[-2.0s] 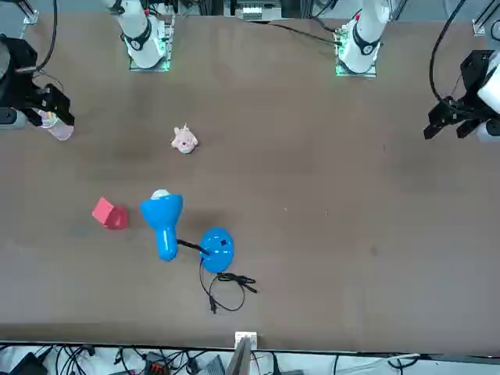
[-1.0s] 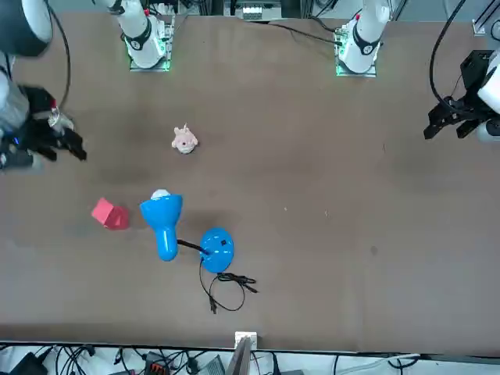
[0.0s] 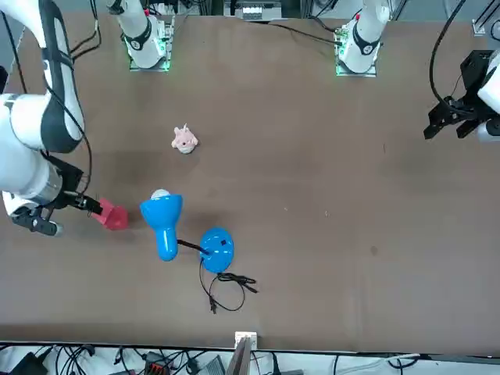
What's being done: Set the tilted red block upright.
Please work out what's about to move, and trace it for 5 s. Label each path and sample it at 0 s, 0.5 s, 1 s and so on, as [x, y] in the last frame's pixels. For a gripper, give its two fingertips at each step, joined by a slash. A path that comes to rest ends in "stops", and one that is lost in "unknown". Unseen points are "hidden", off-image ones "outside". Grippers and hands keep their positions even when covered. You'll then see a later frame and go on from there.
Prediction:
left gripper: [101, 213]/[82, 205] [107, 217]/[91, 208] [110, 217]/[94, 208] [112, 218]/[97, 208] [113, 219]/[98, 208] [113, 220]/[98, 209] [115, 220]/[99, 209] [116, 220]/[101, 209] [116, 220]/[99, 211] [114, 219]/[95, 214] [116, 217]/[93, 216]

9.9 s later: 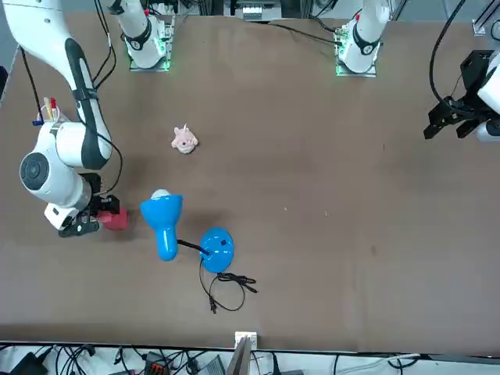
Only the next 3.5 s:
left gripper: [119, 213]/[95, 216] [120, 212]/[94, 216] [120, 213]/[94, 218] [116, 216]/[91, 220] [102, 214]/[77, 218] [87, 185]/[56, 190] [84, 147]/[51, 152] [82, 128]/[48, 133]

